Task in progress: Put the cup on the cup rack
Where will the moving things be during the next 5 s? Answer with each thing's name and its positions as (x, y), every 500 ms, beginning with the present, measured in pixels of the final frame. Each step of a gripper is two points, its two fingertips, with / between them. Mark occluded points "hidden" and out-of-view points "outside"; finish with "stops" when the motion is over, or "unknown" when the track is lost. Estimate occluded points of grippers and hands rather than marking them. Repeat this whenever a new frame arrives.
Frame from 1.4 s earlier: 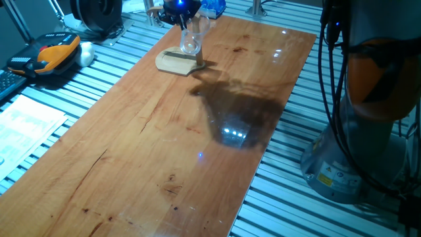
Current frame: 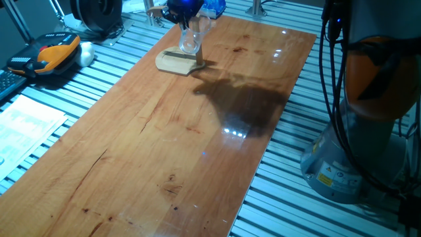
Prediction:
clear plastic cup: (195, 34) (195, 35) (195, 35) (196, 35) (197, 35) (199, 36) (199, 37) (187, 40) stops
gripper: (185, 28)/(186, 27) (185, 28)/(187, 27) (185, 29)/(186, 28) (185, 29)/(187, 28) (188, 28)/(189, 27) (189, 29)/(190, 29) (190, 30)/(192, 30) (188, 31)/(193, 30) (183, 31)/(197, 27) (171, 28)/(195, 21) (172, 33)/(185, 29)

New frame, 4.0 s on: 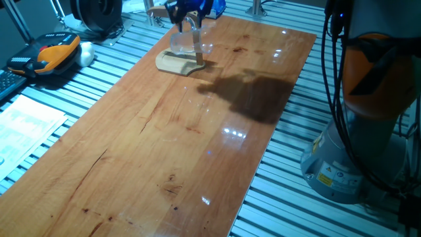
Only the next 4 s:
gripper: (183, 31)/(197, 27) (171, 28)/(195, 22) (172, 33)/(185, 29) (174, 37)/(178, 36) (174, 39)/(174, 39) (171, 42)/(171, 42) (171, 45)/(171, 45) (171, 49)/(171, 49) (171, 50)/(171, 50)

